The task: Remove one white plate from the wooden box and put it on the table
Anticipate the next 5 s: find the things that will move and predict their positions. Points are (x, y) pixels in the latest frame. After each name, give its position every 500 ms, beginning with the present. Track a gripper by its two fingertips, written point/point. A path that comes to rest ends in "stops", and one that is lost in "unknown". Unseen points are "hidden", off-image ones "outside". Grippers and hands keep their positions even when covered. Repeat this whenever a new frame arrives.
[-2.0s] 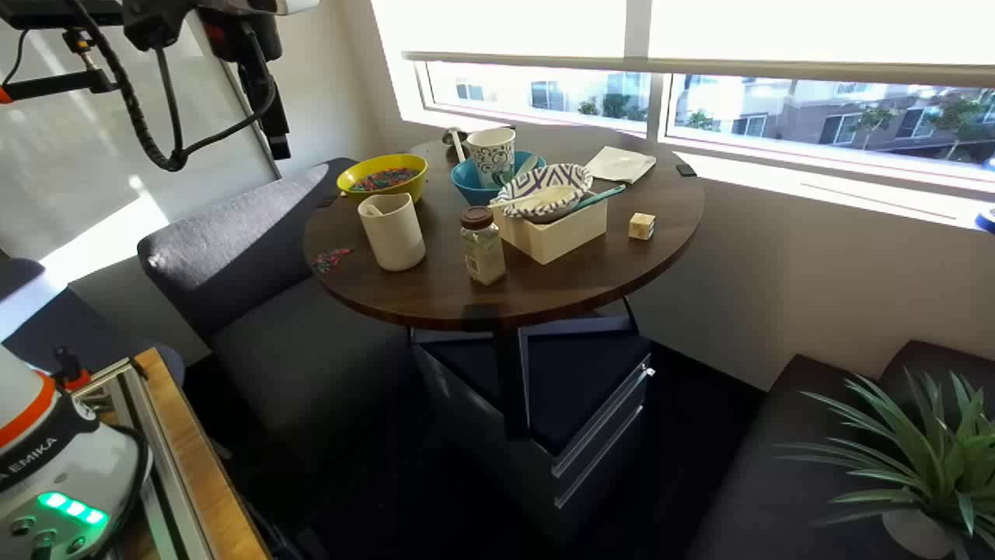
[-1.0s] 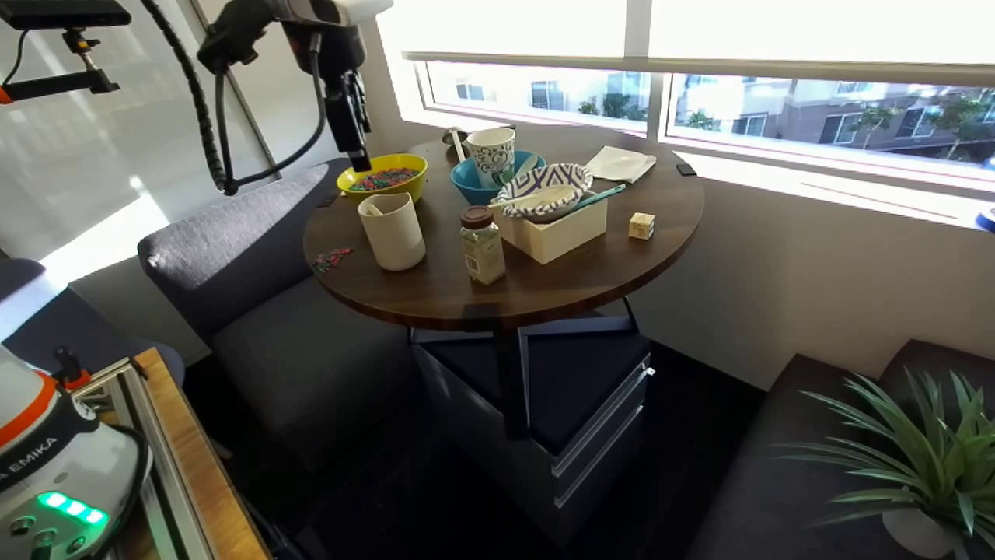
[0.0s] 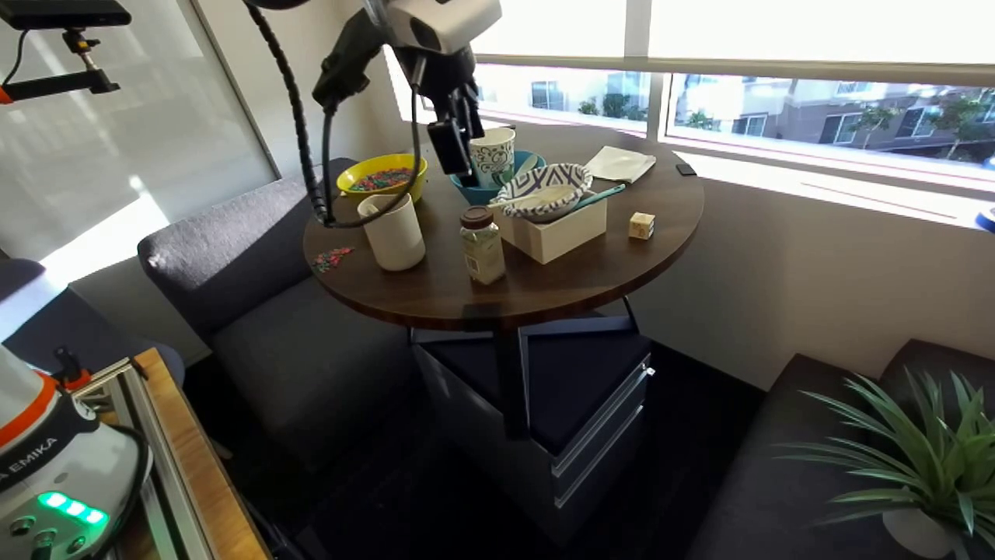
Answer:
gripper: (471, 186)/(476, 141) (534, 195)/(539, 148) (526, 197)/(527, 147) (533, 214)/(531, 161) (534, 216)/(531, 163) (536, 214)/(532, 161) (549, 211)/(541, 159) (547, 215)/(539, 176) (550, 213)/(548, 203) (563, 206)/(561, 201) (540, 210)/(539, 205)

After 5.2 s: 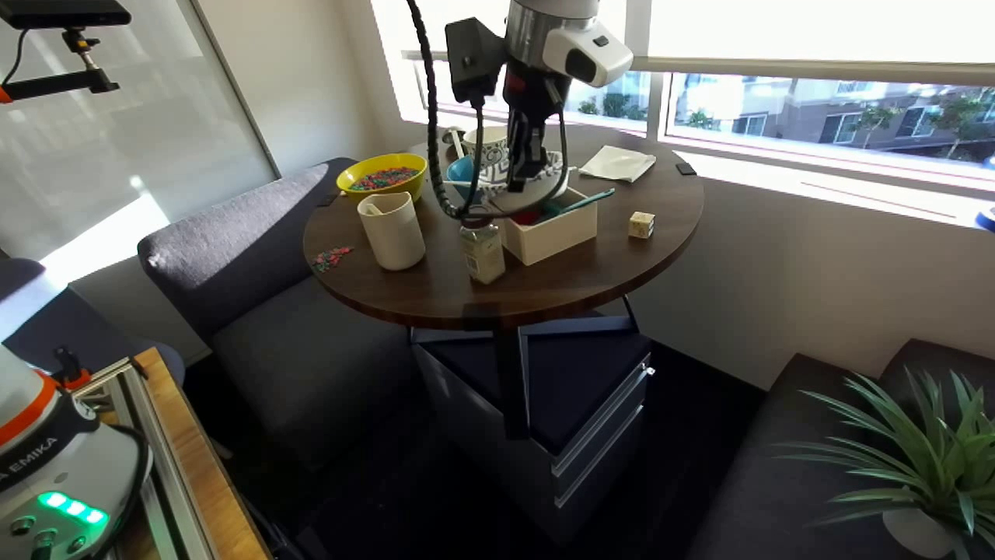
white patterned paper plate: (519, 173) (504, 164) (527, 164) (540, 145) (527, 97) (514, 50) (469, 5) (451, 3) hidden hidden hidden
white patterned paper plate: (519, 180) (508, 173) (528, 171) (539, 161) (531, 174) (523, 187) stops
long teal utensil: (574, 207) (559, 204) stops
metal ladle: (457, 151) (444, 155) (421, 161) stops
gripper: (512, 193)/(511, 189) (490, 165)/(490, 161) (518, 169)/(519, 166) (524, 131)/(526, 127) (518, 99)/(520, 95) (516, 61)/(518, 56) (445, 4)/outside (448, 2)/outside outside (391, 64)/(391, 61) (405, 65)/(406, 63)

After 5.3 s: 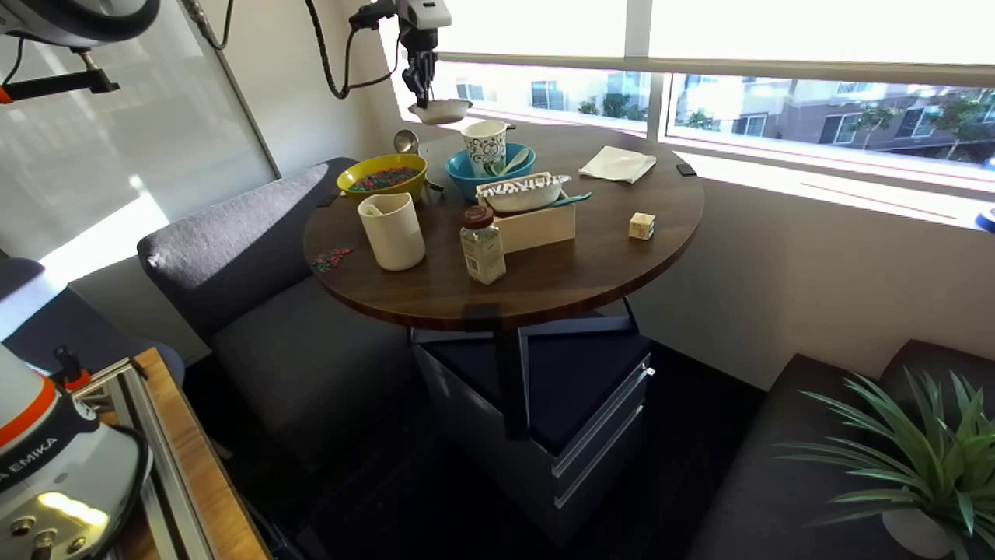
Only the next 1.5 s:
white patterned paper plate: (440, 110) (453, 123) (466, 136) (476, 146)
gripper: (423, 107)/(425, 105) (447, 137)/(450, 135) (448, 143)/(461, 137) (465, 82)/(489, 64)

